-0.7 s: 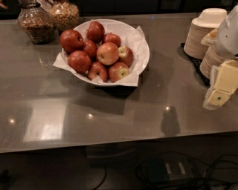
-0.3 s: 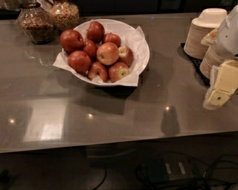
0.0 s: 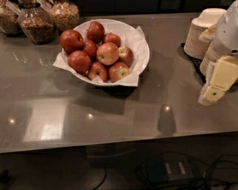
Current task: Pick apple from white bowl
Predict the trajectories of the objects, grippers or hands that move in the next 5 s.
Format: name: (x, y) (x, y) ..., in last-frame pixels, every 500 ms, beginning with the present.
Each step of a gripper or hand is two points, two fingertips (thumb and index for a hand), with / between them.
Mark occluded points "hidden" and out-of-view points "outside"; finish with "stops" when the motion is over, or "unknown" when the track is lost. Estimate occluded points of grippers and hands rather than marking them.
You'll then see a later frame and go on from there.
robot gripper with yellow fingers: (204, 102)/(200, 38) (181, 83)/(186, 24) (157, 64)/(171, 13) (136, 51)/(158, 12) (124, 47)/(148, 13) (119, 48)/(141, 18) (115, 54)/(135, 24) (109, 57)/(125, 32) (107, 59)/(119, 39) (100, 61)/(112, 44) (99, 60)/(109, 45)
human hand: outside outside outside (75, 4)/(80, 8) (81, 2)/(84, 6) (69, 2)/(70, 3) (17, 5)/(13, 3) (33, 9)/(30, 8) (80, 9)/(82, 14) (77, 7)/(80, 11) outside

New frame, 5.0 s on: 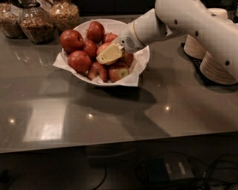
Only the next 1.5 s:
red-yellow apple: (108, 53) (109, 49) (110, 44) (110, 41)
robot gripper with yellow fingers: (99, 60)/(109, 45) (100, 56)/(110, 40) (102, 52)/(111, 35) (103, 49)/(112, 32)

